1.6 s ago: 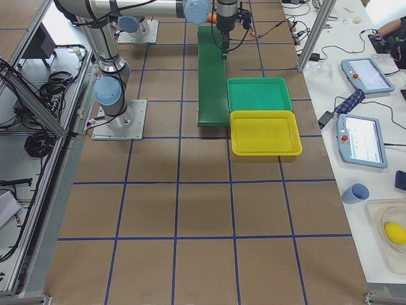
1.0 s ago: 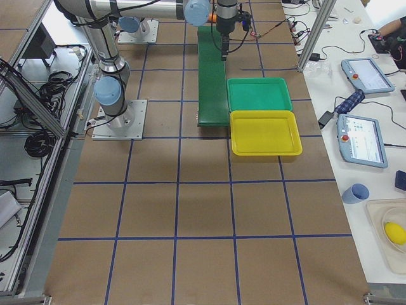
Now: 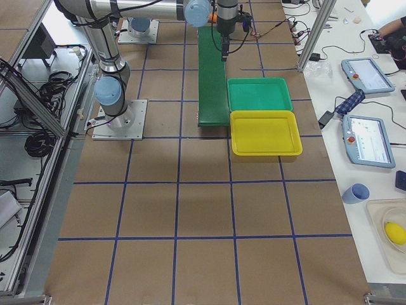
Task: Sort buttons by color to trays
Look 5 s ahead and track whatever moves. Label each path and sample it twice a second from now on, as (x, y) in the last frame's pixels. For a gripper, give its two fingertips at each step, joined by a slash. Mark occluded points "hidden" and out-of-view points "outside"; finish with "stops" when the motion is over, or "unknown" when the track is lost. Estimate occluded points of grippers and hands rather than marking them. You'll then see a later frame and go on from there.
orange cylinder: (212, 18) hidden hidden hidden hidden hidden hidden hidden (207, 31) (207, 34) (208, 36)
robot's left gripper: (218, 3)/(212, 8) (221, 8)/(214, 12) (218, 12)/(212, 16) (215, 15)/(209, 19) (213, 19)/(209, 22) (212, 16)/(209, 18) (210, 18)/(204, 19) (209, 29)/(202, 29) (210, 32)/(203, 32) (214, 31)/(200, 30) (229, 18)/(215, 19)

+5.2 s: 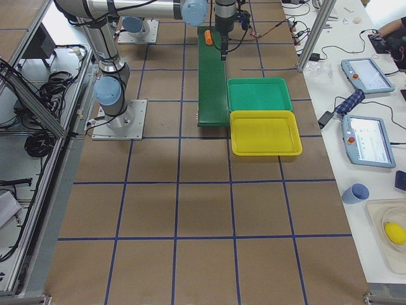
robot's left gripper: (236, 13)/(223, 14) (244, 11)/(232, 12) (244, 16)/(233, 18) (245, 20)/(234, 21) (245, 20)/(235, 22) (246, 20)/(236, 22) (242, 22)/(238, 23) (238, 19)/(233, 19) (230, 20)/(224, 19) (215, 27)/(208, 26) (210, 34)/(204, 33)
robot's right gripper: (223, 48)/(223, 60) (220, 48)/(221, 60) (216, 55)/(216, 67) (217, 59)/(218, 71) (212, 63)/(216, 75) (206, 69)/(213, 80) (206, 74)/(219, 83) (204, 77)/(220, 83) (205, 82)/(222, 84) (204, 85)/(220, 85) (204, 86)/(220, 86)

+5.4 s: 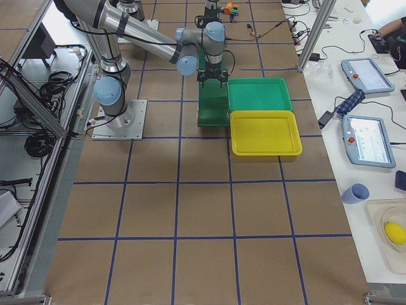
green push button: (232, 15) (232, 15) (232, 15) (232, 15) (232, 15) (232, 14) (230, 13) (225, 14) (215, 19) (208, 23) (209, 24)
robot's left gripper: (213, 36)/(202, 35) (219, 21)/(206, 22) (234, 12)/(222, 14) (239, 15)/(227, 15) (236, 16)/(224, 15) (235, 17)/(224, 15) (232, 18)/(227, 17) (227, 15)/(222, 14) (213, 19)/(208, 18) (210, 27)/(205, 27) (212, 30)/(206, 30)
robot's right gripper: (204, 87)/(220, 87) (204, 90)/(220, 90) (204, 90)/(220, 91) (204, 90)/(220, 92) (204, 90)/(220, 92) (204, 91)/(220, 93) (204, 95)/(220, 96) (201, 99)/(216, 99) (200, 98)/(216, 98) stops

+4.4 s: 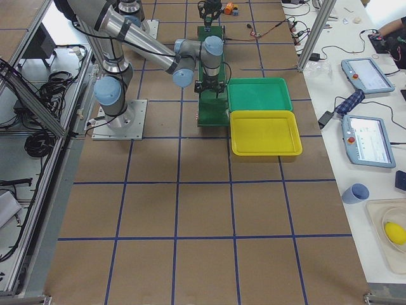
orange cylinder: hidden hidden hidden (212, 88) (213, 89) (213, 90) (214, 91) (214, 93) (214, 95) (214, 98) (215, 100)
green push button: (208, 22) (209, 24) (209, 25) (210, 27) (208, 30) (207, 32) (207, 34) (207, 35) hidden hidden hidden
robot's left gripper: (209, 26)/(204, 25) (212, 30)/(207, 30) (212, 31)/(207, 31) (214, 31)/(205, 30) (218, 23)/(206, 22) (225, 10)/(213, 10) (234, 5)/(222, 4) (235, 5)/(223, 3) (234, 7)/(222, 5) (233, 11)/(222, 8) (232, 11)/(221, 9)

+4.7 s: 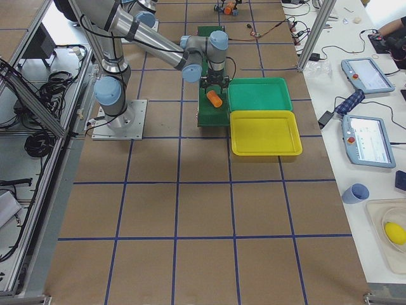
orange cylinder: (214, 98) (215, 101) (215, 104) (215, 106) (215, 109) (215, 112) (216, 117) (217, 129) (218, 142) (219, 152) (218, 152)
orange cylinder: (228, 8) (228, 8) (228, 8) (228, 8) (228, 8) (228, 8) (228, 8) (227, 8) (225, 8) (223, 10) (219, 19)
yellow push button: hidden hidden hidden (209, 85) (209, 87) (209, 89) (212, 92) (223, 98) (234, 104) (242, 111) (242, 122)
robot's left gripper: (233, 11)/(222, 9) (231, 12)/(220, 9) (231, 11)/(220, 9) (232, 7)/(221, 5) (232, 6)/(221, 4) (232, 9)/(221, 7) (231, 11)/(223, 9) (231, 8)/(225, 8) (233, 4)/(226, 3) (225, 11)/(218, 10) (219, 21)/(212, 20)
robot's right gripper: (206, 93)/(220, 93) (205, 92)/(220, 92) (205, 91)/(220, 91) (205, 92)/(220, 92) (203, 92)/(218, 92) (202, 90)/(216, 91) (205, 91)/(214, 91) (212, 91)/(219, 91) (231, 100)/(239, 100) (238, 110)/(247, 110) (239, 126)/(247, 126)

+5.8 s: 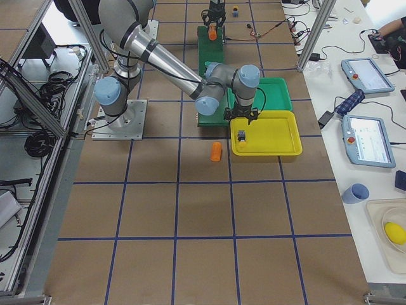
orange cylinder: (213, 32) (211, 35) hidden hidden hidden hidden hidden hidden (210, 50) hidden hidden
green push button: (208, 66) hidden hidden hidden (207, 81) (207, 83) (207, 84) (212, 83) (218, 81) (235, 84) (251, 86)
small dark push button: hidden (219, 9) (219, 9) (219, 9) (219, 9) (219, 9) (219, 9) hidden hidden hidden (213, 27)
robot's left gripper: (215, 33)/(208, 32) (220, 23)/(207, 22) (226, 10)/(215, 10) (229, 4)/(220, 7) (226, 7)/(219, 10) (224, 10)/(217, 13) (220, 12)/(218, 13) (225, 6)/(221, 7) (225, 11)/(220, 11) (216, 24)/(210, 24) (215, 32)/(209, 32)
robot's right gripper: (230, 124)/(248, 124) (214, 107)/(232, 108) (205, 100)/(223, 101) (202, 91)/(219, 93) (200, 85)/(216, 86) (199, 82)/(215, 84) (199, 82)/(214, 83) (205, 86)/(211, 87) (215, 82)/(221, 83) (238, 80)/(245, 80) (246, 85)/(254, 85)

